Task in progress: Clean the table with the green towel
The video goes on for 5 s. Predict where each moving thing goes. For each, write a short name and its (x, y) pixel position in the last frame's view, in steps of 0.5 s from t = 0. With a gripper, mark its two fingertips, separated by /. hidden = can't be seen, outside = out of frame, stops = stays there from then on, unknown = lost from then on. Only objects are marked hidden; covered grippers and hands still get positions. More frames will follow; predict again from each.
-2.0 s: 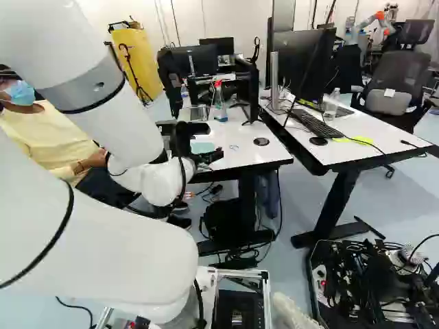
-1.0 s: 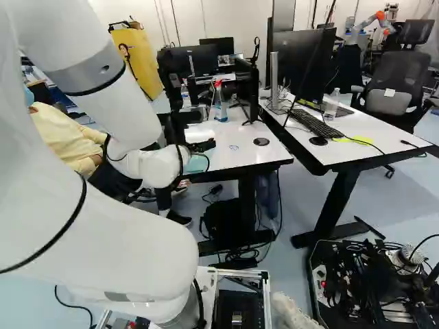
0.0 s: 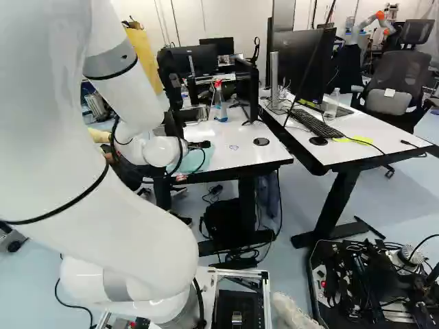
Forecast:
green towel: (192, 157) (192, 157) (192, 157) (192, 157) (192, 157) (192, 157) (192, 156) (192, 156) (192, 155) (193, 153) (199, 151)
robot's right gripper: (180, 148)/(207, 145) (180, 149)/(207, 146) (181, 149)/(208, 146) (181, 151)/(208, 148) (182, 153)/(208, 151) (182, 155)/(208, 152) (190, 154)/(202, 153) (194, 154)/(198, 154) (193, 151)/(198, 151) (193, 147)/(198, 146) (198, 146)/(203, 146)

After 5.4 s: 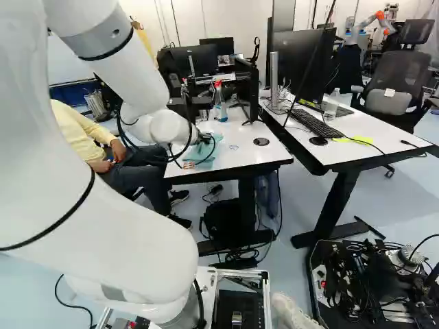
green towel: (204, 150) (209, 149) (215, 149) (216, 150) (216, 152) (217, 152) (217, 153) (219, 155) (230, 154) (233, 150) (224, 148)
robot's right gripper: (205, 142)/(210, 142) (211, 141)/(216, 141) (217, 142)/(221, 142) (218, 143)/(222, 144) (218, 144)/(223, 144) (217, 149)/(222, 149) (217, 150)/(222, 150) (223, 152)/(228, 152) (233, 150)/(238, 151) (236, 145)/(240, 146) (227, 144)/(231, 144)

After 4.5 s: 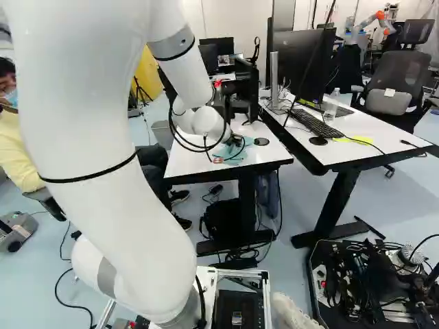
green towel: (233, 150) (224, 148) (217, 151) (222, 155) (227, 152) (230, 150) (222, 149) (217, 152) (213, 153) (209, 154) (209, 154)
robot's right gripper: (236, 145)/(240, 146) (227, 144)/(231, 144) (219, 147)/(224, 147) (225, 151)/(230, 151) (235, 149)/(240, 150) (233, 145)/(238, 145) (224, 144)/(228, 144) (219, 148)/(224, 148) (216, 146)/(221, 146) (210, 146)/(215, 146) (210, 146)/(215, 146)

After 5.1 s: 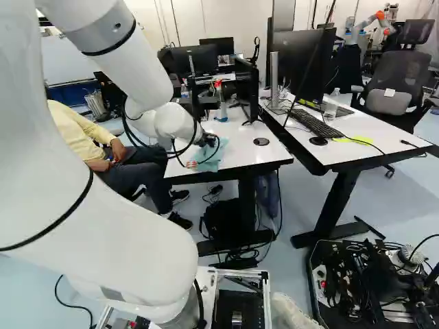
green towel: (209, 154) (210, 153) (211, 152) (211, 152) (211, 154) (211, 155) (211, 155) (212, 156) (217, 158) (226, 157) (234, 154)
robot's right gripper: (210, 146)/(215, 146) (212, 142)/(217, 142) (213, 143)/(217, 143) (213, 144)/(217, 144) (212, 148)/(217, 148) (212, 150)/(217, 150) (212, 151)/(217, 151) (212, 152)/(217, 152) (218, 154)/(223, 154) (229, 152)/(234, 153) (238, 149)/(243, 149)

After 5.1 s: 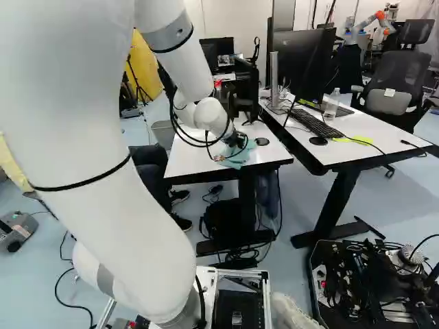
green towel: (236, 153) (232, 148) (224, 146) (217, 150) (220, 151) (228, 151) (232, 150) (227, 147) (222, 147) (215, 150) (208, 153)
robot's right gripper: (238, 147)/(243, 148) (235, 142)/(240, 143) (226, 142)/(230, 142) (218, 145)/(222, 145) (221, 149)/(225, 149) (231, 149)/(236, 149) (239, 145)/(243, 146) (231, 142)/(236, 142) (222, 142)/(226, 143) (214, 147)/(218, 147) (207, 149)/(212, 149)

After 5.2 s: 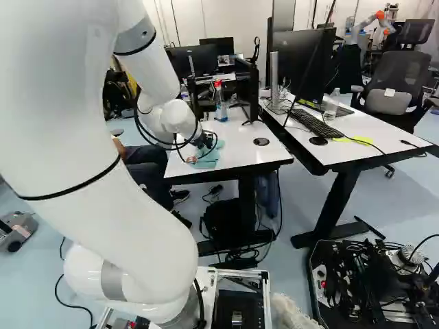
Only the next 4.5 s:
green towel: (205, 154) (205, 152) (203, 150) (205, 148) (211, 144) (217, 139) (223, 136) stops
robot's right gripper: (207, 148)/(212, 148) (206, 145)/(211, 145) (206, 143)/(211, 143) (207, 140)/(212, 140) (213, 136)/(218, 136) (220, 132)/(224, 132) (226, 128)/(230, 128) (227, 127)/(231, 127) (228, 130)/(232, 131) (228, 132)/(232, 132)

